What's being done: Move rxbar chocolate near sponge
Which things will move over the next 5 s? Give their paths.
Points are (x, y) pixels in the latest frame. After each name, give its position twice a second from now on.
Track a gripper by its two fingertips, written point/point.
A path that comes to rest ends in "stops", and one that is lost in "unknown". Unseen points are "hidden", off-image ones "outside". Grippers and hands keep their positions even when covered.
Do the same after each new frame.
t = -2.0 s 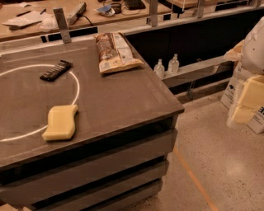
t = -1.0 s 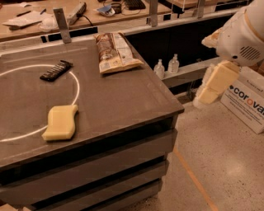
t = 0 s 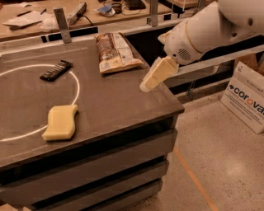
robot gripper: (143, 88)/(159, 38) (133, 87)/(146, 36) (124, 83)/(138, 35) (109, 79)/(124, 35) (94, 81)/(110, 40) (84, 81)/(98, 42) (73, 79)/(88, 42) (64, 76)/(81, 43) (55, 75)/(74, 44) (47, 78)/(67, 47) (46, 79)/(60, 57)

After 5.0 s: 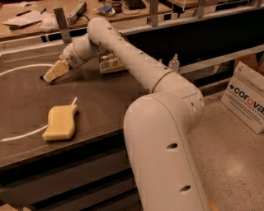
black rxbar chocolate bar: (56, 70) (56, 71) (55, 71) (59, 71) (71, 72) (80, 75) (87, 82) (87, 89) (88, 99) (90, 107) (93, 112)
robot gripper: (46, 79)/(60, 57) (49, 77)/(58, 62) (50, 77)/(58, 62) (55, 77)/(61, 62) (68, 77)/(71, 61) (80, 81)/(78, 62) (88, 88)/(83, 68) (89, 96)/(82, 75) (90, 105)/(82, 85) (93, 113)/(84, 93) (97, 117)/(87, 98)

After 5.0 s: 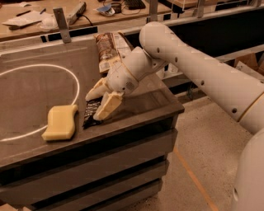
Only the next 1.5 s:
robot gripper: (97, 117)/(87, 98) (105, 123)/(90, 88) (113, 120)/(104, 75) (124, 110)/(130, 68)

